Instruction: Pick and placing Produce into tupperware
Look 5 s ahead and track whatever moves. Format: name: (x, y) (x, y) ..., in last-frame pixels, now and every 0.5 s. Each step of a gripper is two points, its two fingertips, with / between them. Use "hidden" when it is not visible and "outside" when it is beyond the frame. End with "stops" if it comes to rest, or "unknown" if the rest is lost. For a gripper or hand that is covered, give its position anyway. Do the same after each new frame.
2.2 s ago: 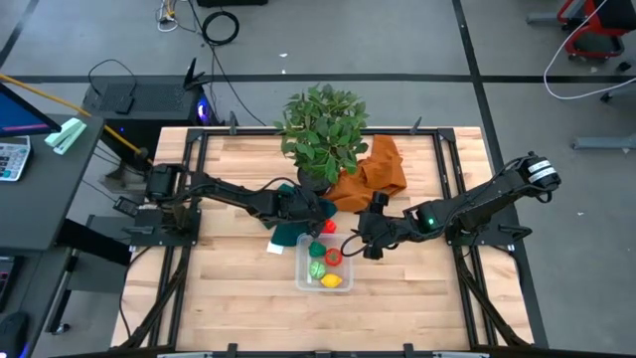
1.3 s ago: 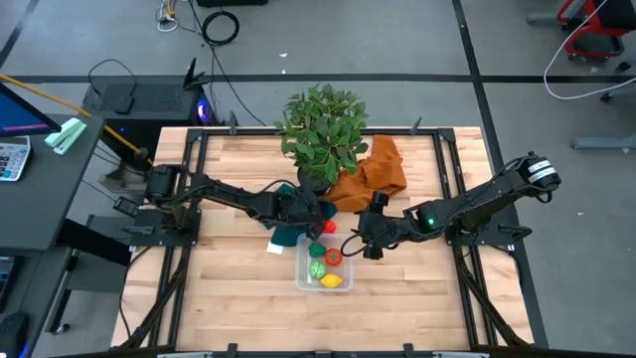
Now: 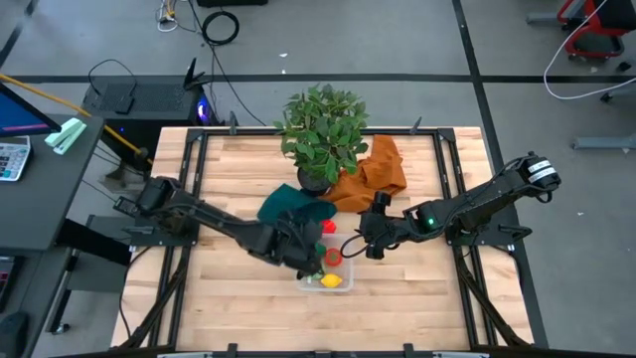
robot's left gripper: (311, 229)/(315, 238) (306, 254)/(310, 263) (309, 255)/(313, 264) (311, 261)/(314, 271) (309, 266)/(312, 276) (310, 269)/(312, 279) (309, 275)/(310, 284) (309, 272)/(310, 281) (307, 271)/(308, 281) (312, 266)/(313, 280) (310, 257)/(310, 269)
robot's right gripper: (356, 228)/(358, 215) (356, 228)/(358, 215) (351, 252)/(350, 239) (352, 262)/(349, 250) (352, 267)/(349, 254) stops

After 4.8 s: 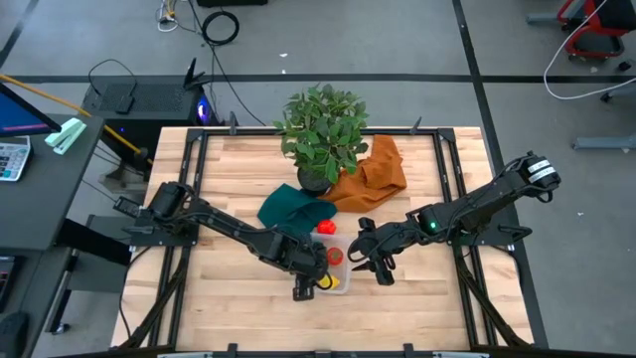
robot's left gripper: (314, 265)/(315, 279) (307, 239)/(309, 250) (303, 214)/(307, 224) (299, 213)/(303, 220) (283, 211)/(287, 217) (265, 208)/(268, 212) (277, 199)/(279, 203) (278, 199)/(281, 203) (282, 205)/(284, 210) stops
robot's right gripper: (353, 269)/(349, 256) (354, 269)/(350, 255) (355, 265)/(352, 252) (355, 259)/(353, 246) (347, 244)/(347, 231) (336, 229)/(338, 218) (331, 222)/(336, 212) (327, 215)/(334, 206) (326, 223)/(333, 214) (326, 225)/(337, 214) (323, 231)/(334, 222)

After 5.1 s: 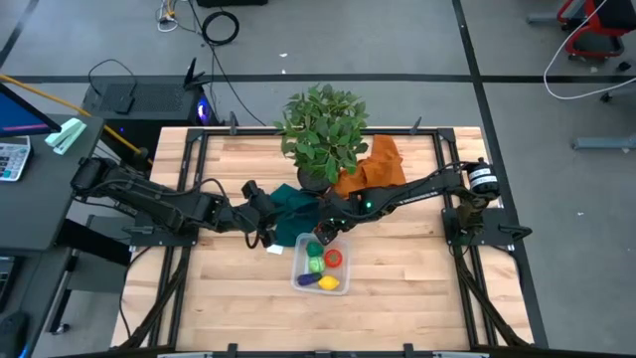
red toy bell pepper: (324, 228) hidden hidden hidden (320, 223) (321, 232) (324, 247) (327, 263) (325, 270) stops
robot's left gripper: (283, 205)/(285, 210) (283, 205)/(285, 210) (283, 205)/(285, 210) (283, 205)/(285, 210) (282, 205)/(284, 210) (283, 212)/(285, 217) (288, 239)/(288, 243) (289, 254)/(288, 256) stops
robot's right gripper: (323, 232)/(334, 222) (322, 231)/(334, 223) (318, 232)/(328, 225) (317, 227)/(325, 220) (318, 226)/(327, 219) (320, 240)/(328, 232) (322, 252)/(329, 243) (327, 269)/(333, 258) (325, 277)/(330, 265) stops

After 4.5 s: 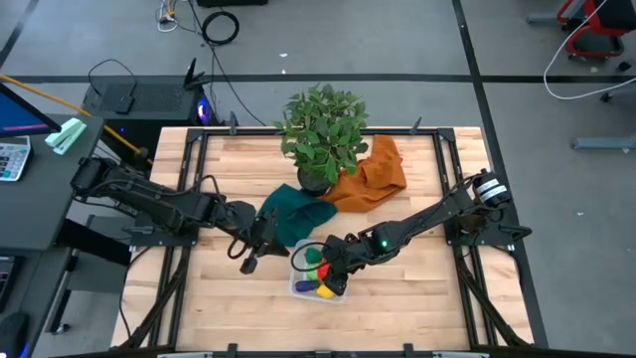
robot's left gripper: (289, 253)/(289, 255) (289, 253)/(288, 255) (288, 254)/(288, 255) (288, 254)/(288, 255) (288, 254)/(288, 255) (294, 242)/(294, 242) (286, 236)/(286, 236) (266, 218)/(266, 219) (267, 201)/(267, 201) (267, 205)/(267, 205) (267, 206)/(267, 206)
robot's right gripper: (326, 277)/(331, 266) (325, 278)/(331, 266) (325, 278)/(331, 265) (325, 280)/(331, 265) (325, 280)/(331, 263) (333, 269)/(334, 262) (359, 239)/(359, 238) (385, 215)/(385, 215) (384, 193)/(384, 193) (402, 190)/(402, 190) (406, 194)/(406, 194)

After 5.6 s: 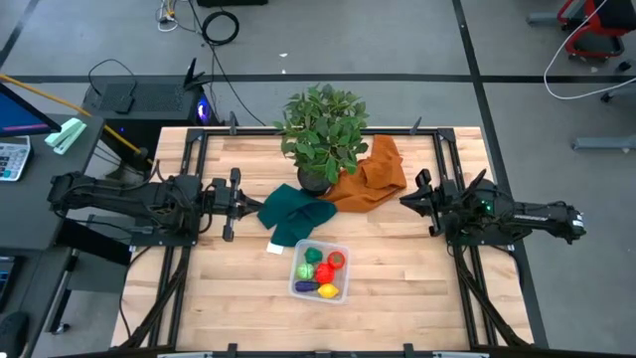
robot's left gripper: (267, 206)/(267, 206) (267, 202)/(267, 202) (256, 201)/(256, 201) (247, 204)/(247, 204) (249, 209)/(249, 209) (250, 213)/(250, 213) (250, 216)/(250, 216) stops
robot's right gripper: (400, 200)/(400, 200) (400, 210)/(400, 210) (398, 210)/(398, 210) (397, 208)/(397, 208) stops

